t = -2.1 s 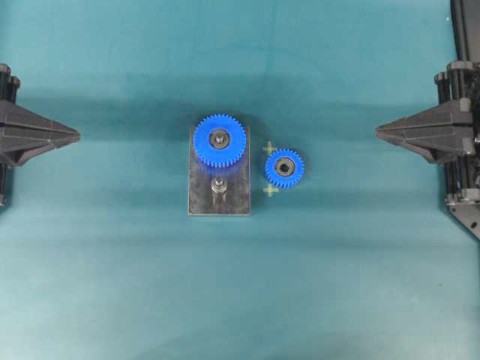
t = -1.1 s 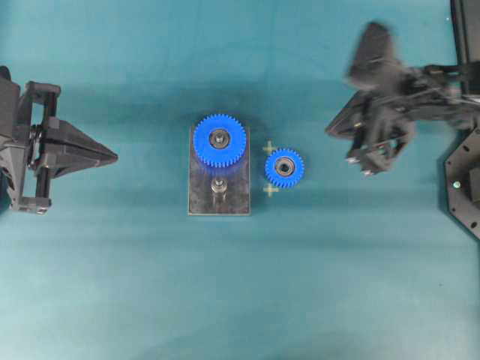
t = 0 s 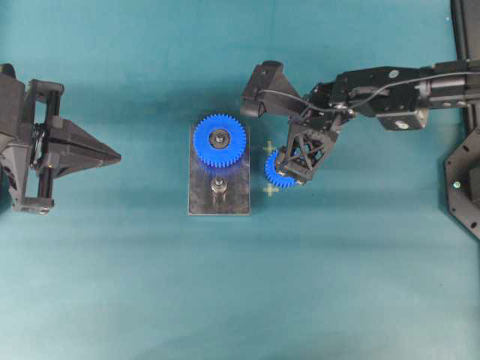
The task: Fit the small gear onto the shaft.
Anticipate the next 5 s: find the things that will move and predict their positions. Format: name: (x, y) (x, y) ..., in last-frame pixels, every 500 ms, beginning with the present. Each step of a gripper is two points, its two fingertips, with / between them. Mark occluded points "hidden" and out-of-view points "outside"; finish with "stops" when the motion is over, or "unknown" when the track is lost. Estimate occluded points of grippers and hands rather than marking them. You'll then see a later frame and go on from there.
small blue gear: (284, 167) (284, 167) (284, 171) (240, 172) (225, 174) (221, 178) (219, 179) stops
robot's right gripper: (286, 173)/(302, 137) (288, 173)/(303, 139) (289, 166)/(295, 152) (247, 165)/(252, 149) (224, 180)/(229, 163) (224, 175)/(228, 158) (222, 174)/(226, 157) (220, 178)/(228, 146) (211, 163)/(212, 160) (230, 165)/(230, 165) (231, 172)/(231, 172)

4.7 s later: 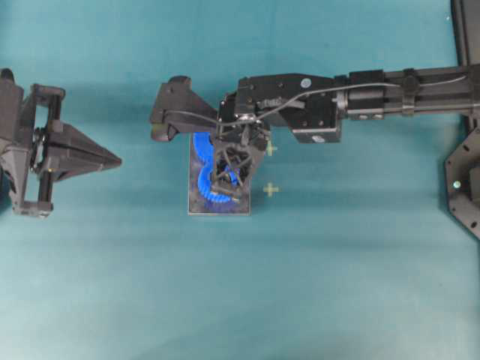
robot's right gripper: (236, 167)/(236, 167) (218, 170)/(218, 170) (227, 167)/(227, 167) (226, 189)/(226, 189) (214, 159)/(214, 159) (240, 169)/(240, 169) (248, 179)/(248, 179) (265, 169)/(265, 169) (272, 166)/(272, 166) stops

